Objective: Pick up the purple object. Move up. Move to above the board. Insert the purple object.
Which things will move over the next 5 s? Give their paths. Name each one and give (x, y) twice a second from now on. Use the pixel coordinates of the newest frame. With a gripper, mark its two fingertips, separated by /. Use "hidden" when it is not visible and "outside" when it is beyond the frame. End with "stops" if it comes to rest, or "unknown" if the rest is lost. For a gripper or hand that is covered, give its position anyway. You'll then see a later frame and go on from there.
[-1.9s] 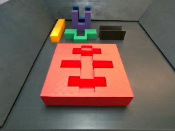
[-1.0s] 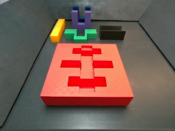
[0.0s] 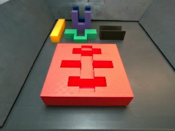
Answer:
gripper: (105, 2)/(88, 1) (103, 7)/(87, 6) (97, 10)/(81, 10) (99, 14)/(83, 14) (93, 17)/(86, 16) (94, 17)/(87, 17) (94, 17)/(87, 16) (95, 15)/(88, 15) outside outside outside

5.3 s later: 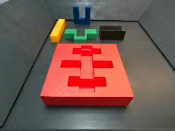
purple U-shaped block: hidden hidden (71, 0) (77, 8) (90, 26) (101, 44) (98, 52) (96, 60) (92, 65) (88, 67) (89, 70)
gripper: outside outside outside outside (119, 15)/(99, 15) (128, 36)/(110, 37) (129, 47)/(112, 49) (121, 55)/(105, 56) (114, 59)/(98, 59) (110, 63)/(94, 62) (112, 65)/(96, 64)

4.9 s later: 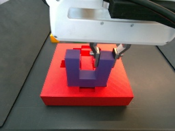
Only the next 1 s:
purple U-shaped block: (89, 69) (89, 73) (89, 78)
gripper: (111, 64)/(95, 63) (111, 69)/(96, 69) (109, 75)/(95, 75)

